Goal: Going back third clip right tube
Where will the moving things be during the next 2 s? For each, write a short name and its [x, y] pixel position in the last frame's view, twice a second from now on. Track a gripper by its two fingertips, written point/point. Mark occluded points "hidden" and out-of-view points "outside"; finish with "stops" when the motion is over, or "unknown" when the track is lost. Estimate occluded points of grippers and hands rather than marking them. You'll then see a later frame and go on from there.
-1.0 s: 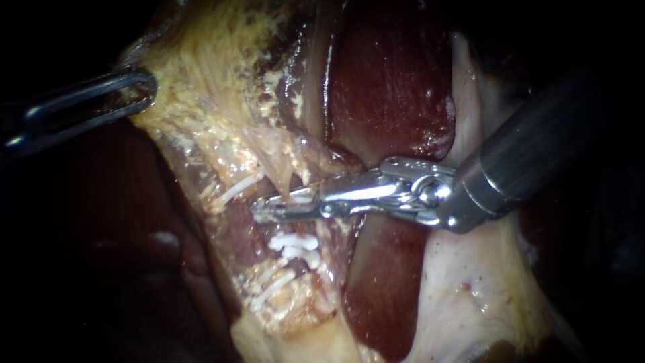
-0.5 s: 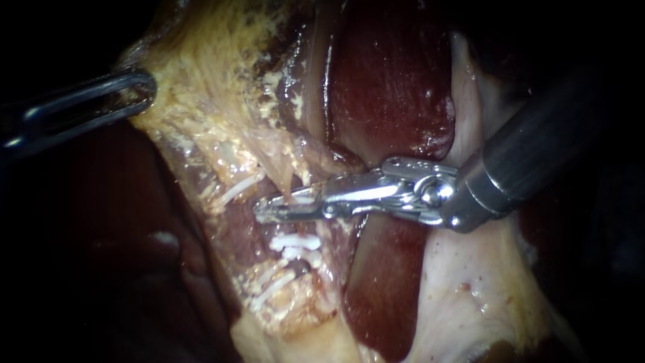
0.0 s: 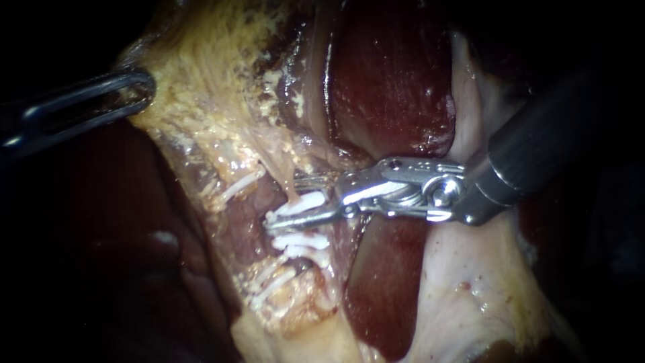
white surgical clip: [296, 206] [289, 208] [281, 207] [282, 207] [304, 204]
yellowish gallbladder tissue: [232, 106] [232, 106] [232, 106] [232, 106] [266, 109]
left gripper: [150, 81]/[152, 95] [149, 81]/[151, 95] [150, 81]/[152, 95] [153, 83]/[155, 97] [218, 84]/[219, 98]
right gripper: [276, 186]/[267, 229] [295, 187]/[282, 238] [314, 182]/[309, 236] [385, 160]/[390, 224] [384, 162]/[389, 227]

